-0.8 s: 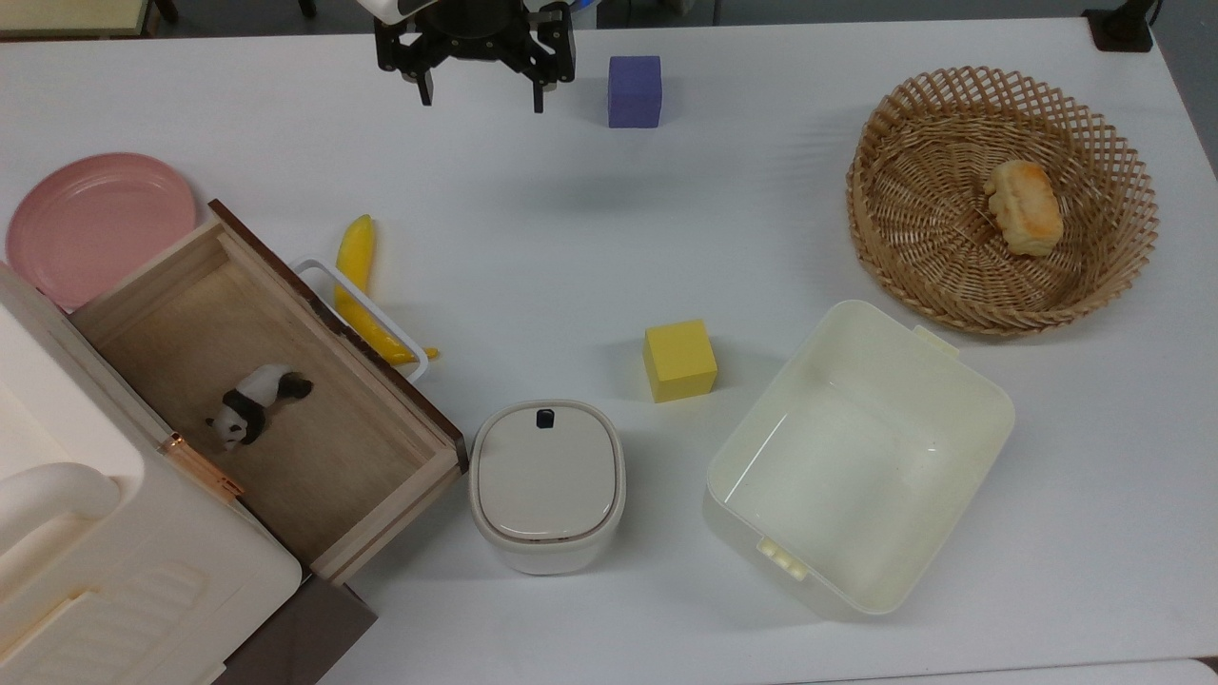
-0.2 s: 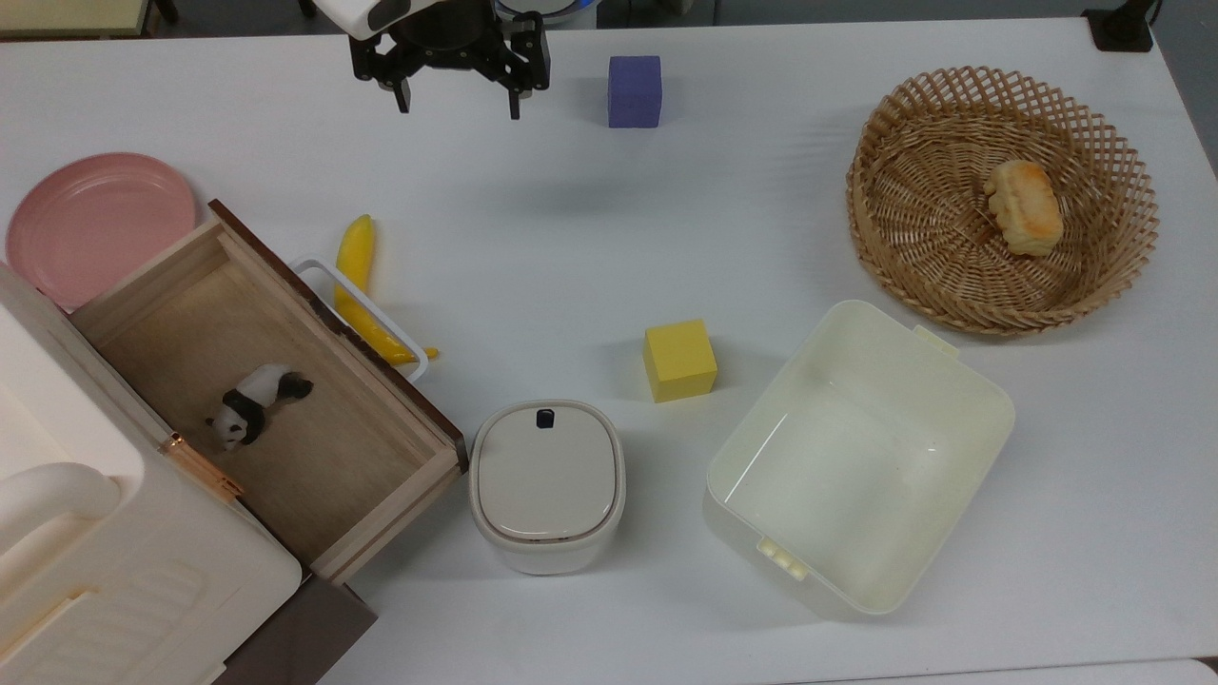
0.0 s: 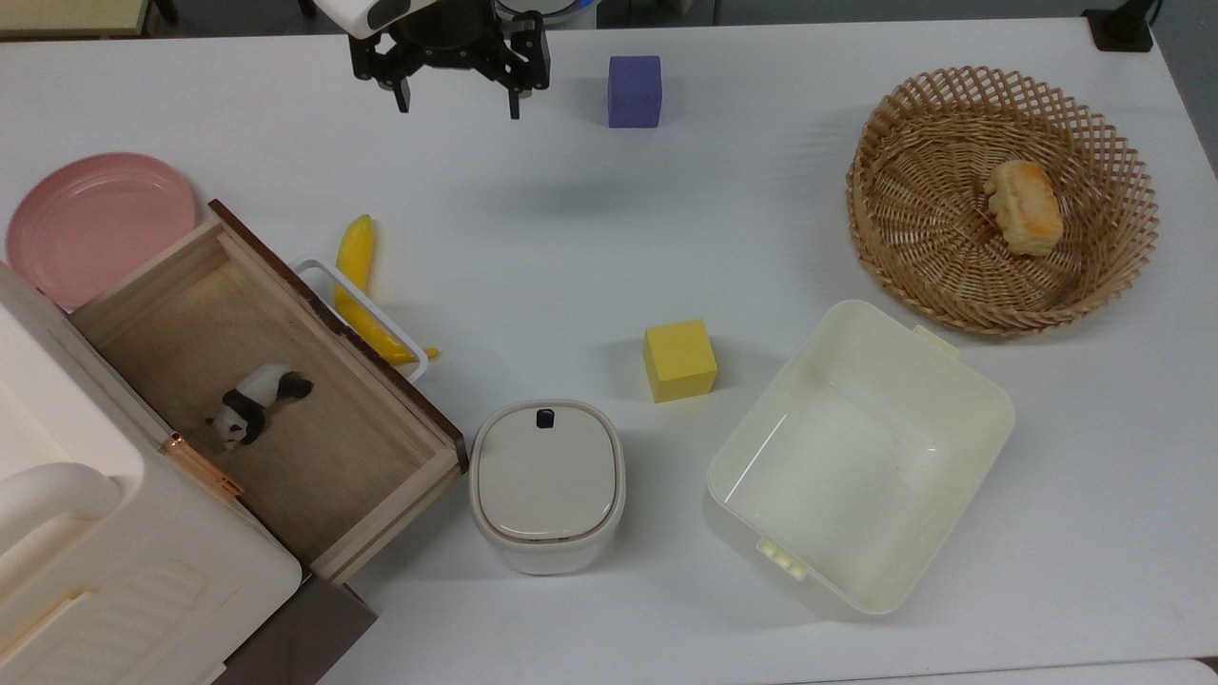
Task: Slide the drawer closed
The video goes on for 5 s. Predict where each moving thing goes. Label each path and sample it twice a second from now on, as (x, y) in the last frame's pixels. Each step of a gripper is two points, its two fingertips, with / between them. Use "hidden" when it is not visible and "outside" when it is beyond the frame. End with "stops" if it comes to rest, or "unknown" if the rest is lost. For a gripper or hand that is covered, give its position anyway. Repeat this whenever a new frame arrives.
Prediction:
wooden drawer with white handle: (259, 390) (259, 390) (259, 390) (259, 390) (259, 390) (243, 401) (210, 425) (182, 449) (157, 470) (143, 483) (143, 483)
toy panda: (257, 403) (257, 403) (257, 403) (257, 403) (257, 403) (243, 412) (211, 434) (184, 456) (171, 468) hidden hidden
gripper: (410, 106)/(511, 111) (406, 107)/(494, 112) (445, 114)/(472, 118) (416, 131)/(435, 142) (404, 215)/(418, 228) (382, 301)/(395, 315) (318, 348)/(332, 363) (269, 379)/(282, 395) (231, 402)/(242, 416) (196, 407)/(208, 421) (173, 402)/(185, 416)

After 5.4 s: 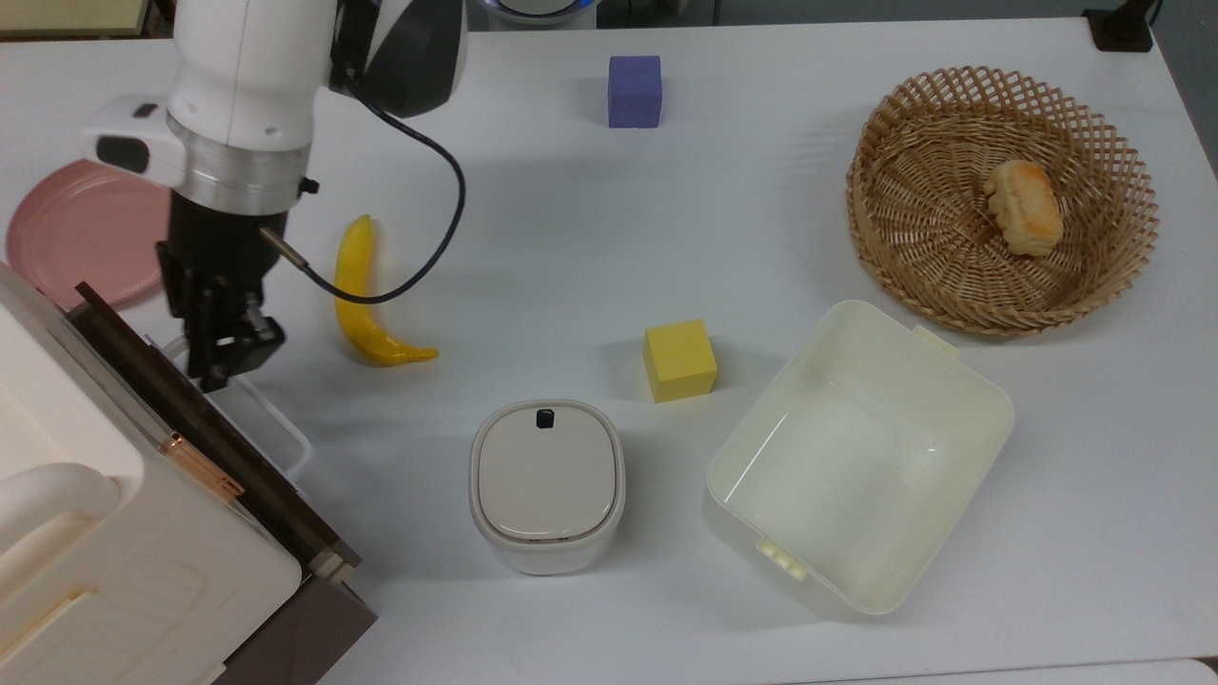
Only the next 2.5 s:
wooden drawer with white handle: (143, 483) (143, 483) (143, 483) (114, 506) stops
gripper: (200, 378)/(211, 392) (337, 325)/(353, 336) (320, 396)/(335, 406) (245, 415)/(260, 426) (236, 413)/(251, 425) (326, 266)/(352, 276)

